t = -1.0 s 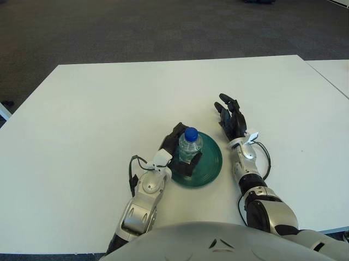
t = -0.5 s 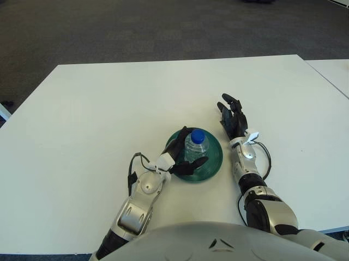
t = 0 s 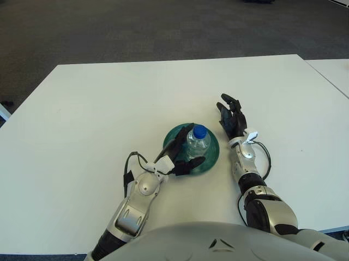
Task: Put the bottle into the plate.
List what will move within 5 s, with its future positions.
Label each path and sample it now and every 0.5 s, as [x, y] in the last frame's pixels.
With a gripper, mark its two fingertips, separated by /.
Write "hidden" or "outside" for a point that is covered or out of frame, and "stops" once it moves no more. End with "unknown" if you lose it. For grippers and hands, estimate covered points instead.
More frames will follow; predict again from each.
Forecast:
left gripper: [204, 158]/[193, 124] [201, 152]/[189, 113] [201, 149]/[187, 110] [200, 146]/[185, 107] [191, 146]/[178, 104] [171, 143]/[162, 105] [153, 139]/[151, 111] [149, 136]/[149, 114] [151, 131]/[150, 115] [152, 127]/[150, 114] [147, 125]/[146, 111]

